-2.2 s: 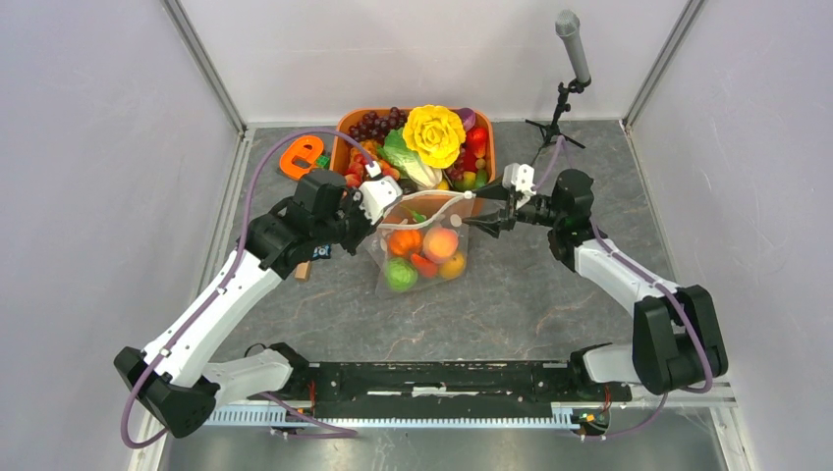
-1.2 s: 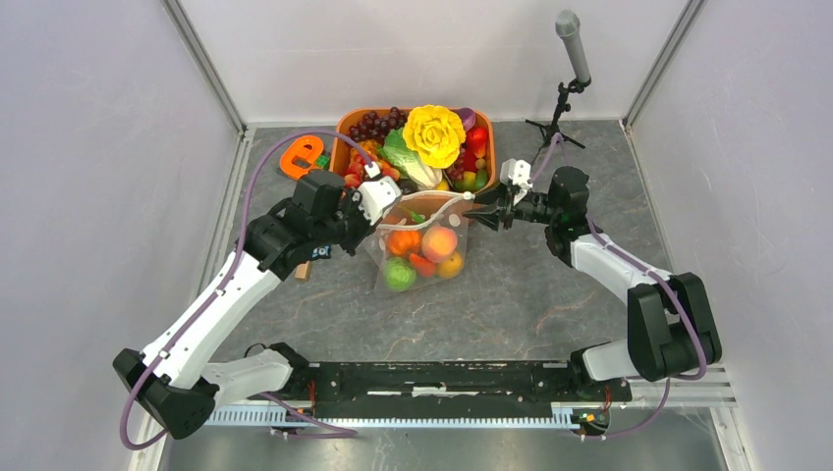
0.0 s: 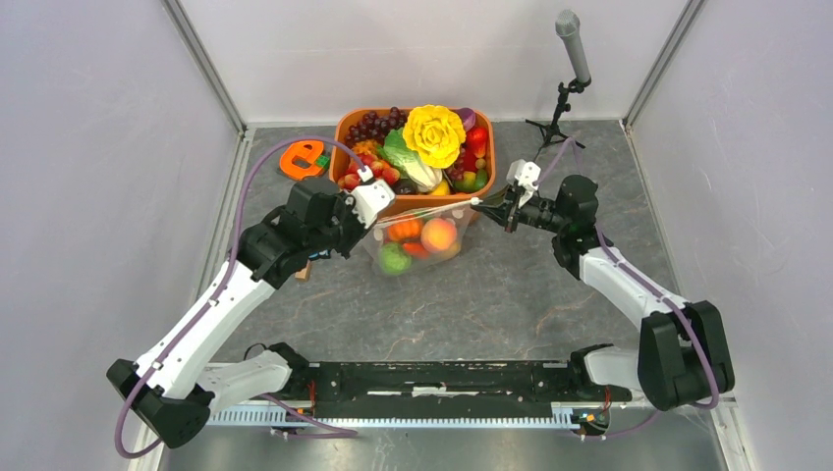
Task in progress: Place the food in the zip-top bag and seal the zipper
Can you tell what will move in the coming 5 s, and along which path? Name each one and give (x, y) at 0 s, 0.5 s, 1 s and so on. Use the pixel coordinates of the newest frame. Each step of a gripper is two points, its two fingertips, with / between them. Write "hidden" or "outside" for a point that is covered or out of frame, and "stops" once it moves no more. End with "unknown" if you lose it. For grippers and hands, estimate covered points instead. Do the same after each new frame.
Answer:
robot's left gripper: (365, 227)/(365, 227) (372, 180)/(398, 212) (468, 202)/(474, 227) (478, 203)/(480, 221) (479, 209)/(480, 225) (473, 216)/(473, 224) (475, 220)/(474, 222) (474, 221)/(474, 223) (474, 218)/(474, 218) (473, 219)/(473, 219) (446, 213)/(446, 213)
robot's right gripper: (473, 203)/(473, 203) (471, 214)/(471, 214) (472, 215)/(472, 215) (472, 216)/(472, 216) (472, 219)/(472, 219) (470, 221)/(470, 221) (469, 221)/(469, 221) (469, 222)/(469, 222) (472, 218)/(472, 218) (472, 219)/(472, 219) (476, 213)/(476, 213)

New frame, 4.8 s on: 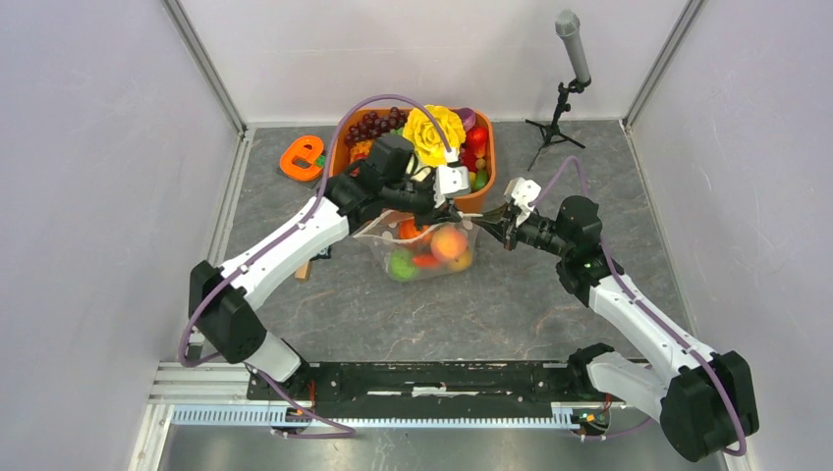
clear dotted zip-top bag with toy food: (423, 245) (422, 249) (427, 252) (428, 251) (430, 255) (436, 252) (434, 251) (437, 256) (441, 256) (445, 256) (456, 250)
robot's left gripper: (460, 216)/(460, 216) (442, 214)/(442, 214) (449, 222)/(449, 222) (449, 223)/(449, 223) (448, 223)/(448, 223) (428, 226)/(428, 226) (421, 222)/(421, 222) (429, 225)/(429, 225) (430, 226)/(430, 226) (425, 225)/(425, 225) (408, 217)/(408, 217)
robot's right gripper: (473, 217)/(473, 217) (466, 233)/(477, 208) (458, 220)/(464, 194) (448, 232)/(449, 223) (449, 225)/(449, 225) (464, 222)/(464, 222) (462, 236)/(474, 208) (441, 233)/(446, 203) (436, 231)/(437, 223) (444, 227)/(444, 227) (461, 217)/(461, 217)

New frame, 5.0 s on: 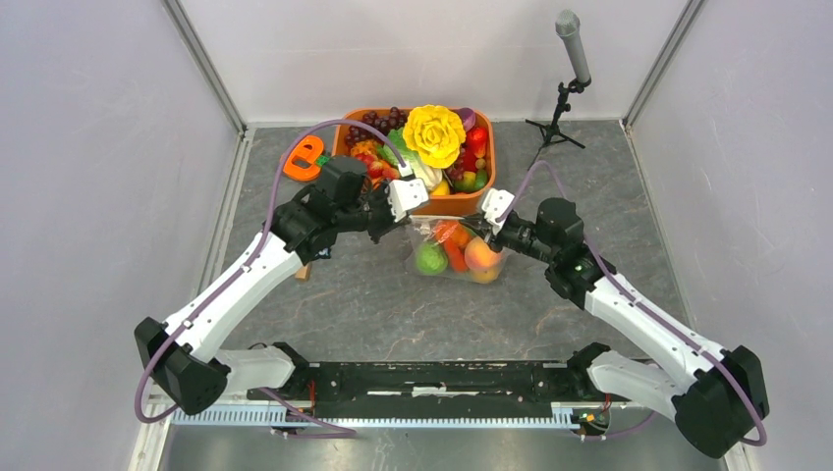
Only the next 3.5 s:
clear dotted zip-top bag with toy food: (457, 250) (489, 236) (480, 268) (459, 298) stops
robot's left gripper: (408, 217)/(408, 217) (394, 188)/(415, 224) (382, 171)/(411, 202) (376, 169)/(407, 197) (334, 159)/(371, 167) (262, 181)/(293, 163) (279, 189)/(313, 173) (264, 189)/(298, 169)
robot's right gripper: (462, 217)/(462, 217) (497, 209)/(497, 209) (451, 273)/(458, 244) (448, 255)/(462, 219) (506, 206)/(544, 191) (551, 202)/(588, 207) stops

